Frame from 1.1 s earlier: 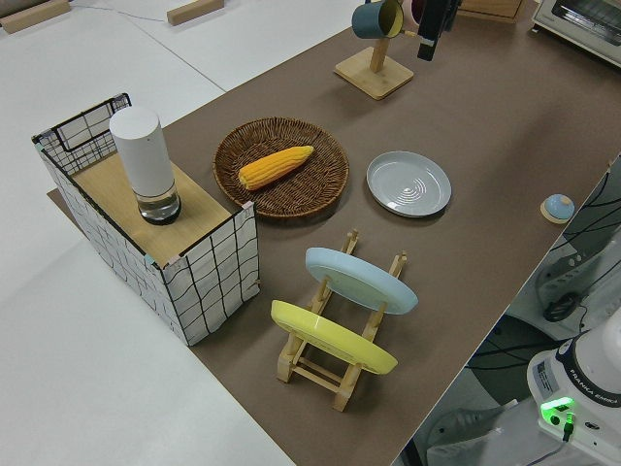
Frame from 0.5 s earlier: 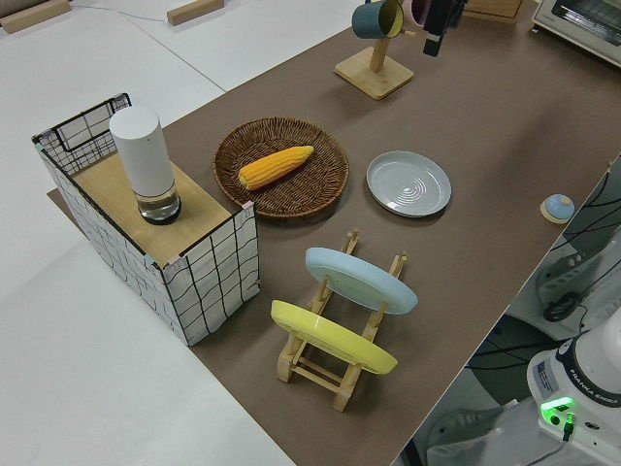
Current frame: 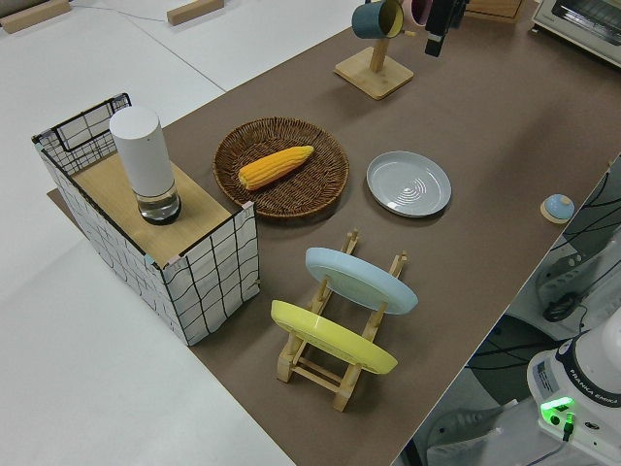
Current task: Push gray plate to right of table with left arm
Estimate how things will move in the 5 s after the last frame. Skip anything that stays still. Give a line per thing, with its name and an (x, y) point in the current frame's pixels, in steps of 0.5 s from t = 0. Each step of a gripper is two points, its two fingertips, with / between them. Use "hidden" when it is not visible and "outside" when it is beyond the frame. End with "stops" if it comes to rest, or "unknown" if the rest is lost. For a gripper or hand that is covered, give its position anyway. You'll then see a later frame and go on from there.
gray plate: (408, 183) (408, 183) (408, 183) (408, 183) (408, 183) (425, 171) (444, 158) (466, 142) (497, 118) (512, 107) (516, 103)
black robot gripper: (432, 54)/(455, 27) (414, 85)/(438, 57) (397, 116)/(420, 86) (391, 170)/(412, 141) (385, 223)/(404, 195) (406, 212)/(420, 192) (432, 191)/(440, 180) (459, 170)/(463, 165) (493, 145)/(497, 140) (497, 128)/(504, 119) (481, 116)/(494, 99)

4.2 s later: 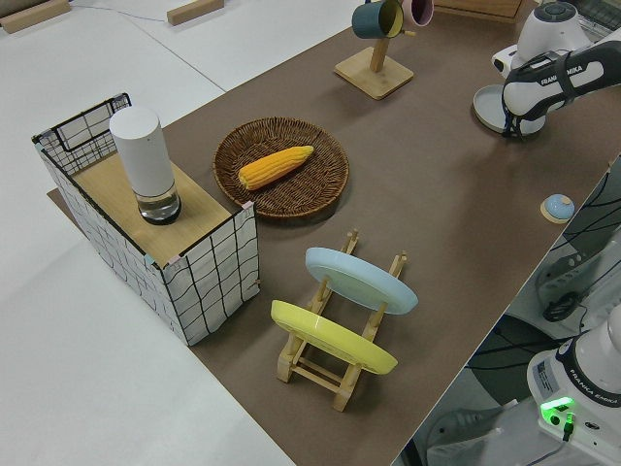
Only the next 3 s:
gray plate: (509, 109) (514, 105) (518, 101) stops
black robot gripper: (506, 135)/(510, 130) (490, 123)/(500, 111) (475, 111)/(490, 92) (458, 98)/(478, 74) (439, 82)/(464, 59) (421, 67)/(449, 45) (409, 57)/(441, 36)

